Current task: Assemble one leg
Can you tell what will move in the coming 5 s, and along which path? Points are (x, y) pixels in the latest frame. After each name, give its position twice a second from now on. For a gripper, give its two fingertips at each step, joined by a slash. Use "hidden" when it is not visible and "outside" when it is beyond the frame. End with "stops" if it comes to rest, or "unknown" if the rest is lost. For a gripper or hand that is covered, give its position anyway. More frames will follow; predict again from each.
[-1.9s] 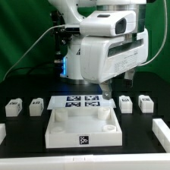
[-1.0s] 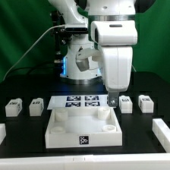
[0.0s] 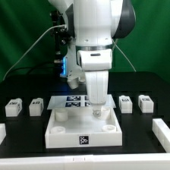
white square tabletop: (83, 126) (83, 126) (83, 126) (83, 126) (82, 126) (81, 125) (81, 125) (87, 134) (101, 137) (115, 139) (125, 142)
gripper: (97, 115)/(95, 106) (95, 114)/(94, 105) (89, 116)/(88, 106) (81, 120)/(81, 109) (81, 116)/(81, 113) (81, 115)/(81, 114) (81, 115)/(81, 114) (81, 120)/(81, 119) (104, 128)/(104, 127) (117, 128)/(117, 126) (116, 128)/(116, 127)

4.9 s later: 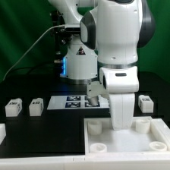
gripper: (116, 128)/(116, 127) (118, 132)/(115, 123) (118, 134)/(115, 121) (118, 134)/(115, 121) (135, 110)/(143, 100) (147, 105)/(168, 100) (142, 108)/(163, 103) (144, 100)/(167, 97) (141, 103)/(163, 100) (140, 107)/(161, 105) (138, 107)/(160, 105)

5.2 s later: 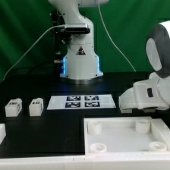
white table leg with tags: (147, 104) (148, 103) (148, 103) (157, 97) (150, 63) (153, 67) (155, 73) (167, 82) (168, 90) (159, 105) (160, 112)
gripper: (143, 107)/(155, 106) (144, 107)/(154, 106) (144, 107)/(154, 106) (153, 102)/(163, 101) (145, 62)/(158, 60) (146, 61)/(159, 60) (146, 64)/(160, 63) (162, 72)/outside (162, 80)/outside (151, 96)/(166, 94) (150, 101)/(166, 99)

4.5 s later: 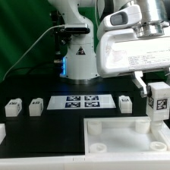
white square tabletop: (125, 142) (125, 142) (126, 142) (126, 142) (126, 142) (126, 142) (125, 141) (125, 141) (124, 140) (123, 141) (122, 142)
white table leg with tags: (159, 105) (160, 112) (162, 120) (163, 123) (164, 123) (163, 122) (161, 122) (161, 122) (159, 124) (158, 126) (157, 128)
gripper: (151, 96)/(166, 94) (150, 101)/(166, 99) (155, 111)/(168, 108) (158, 115)/outside (158, 115)/outside (156, 113)/outside (155, 112)/(168, 111) (155, 112)/(168, 110) (153, 114)/(167, 113) (155, 119)/(168, 117) (154, 120)/(168, 118)

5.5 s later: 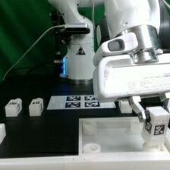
white square tabletop: (120, 142) (120, 142) (120, 142) (120, 142) (120, 142) (120, 142) (120, 142) (123, 141) (125, 141) stops
white table leg with tags: (156, 129) (156, 129) (156, 129) (156, 129) (156, 129) (156, 129) (156, 129) (158, 129) (159, 128) (157, 128) (157, 128)
gripper: (149, 121)/(164, 119) (143, 123)/(168, 119) (140, 124)/outside (141, 119)/outside (144, 105)/outside (146, 116)/outside (145, 128)/outside (153, 126)/(168, 122) (155, 127)/outside (150, 124)/(167, 128) (150, 122)/(163, 129)

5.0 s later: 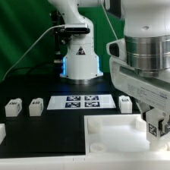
white table leg with tags: (157, 128) (164, 127) (165, 127) (165, 127) (165, 127) (165, 127) (163, 126) (161, 127) (159, 128) (156, 128) (155, 129)
gripper: (150, 122)/(163, 129) (166, 119)/(168, 127) (162, 116)/outside (159, 113)/outside (151, 119)/outside (157, 123)/outside (159, 121)/outside (160, 124)/outside (160, 124)/outside (154, 121)/outside (148, 130)/outside

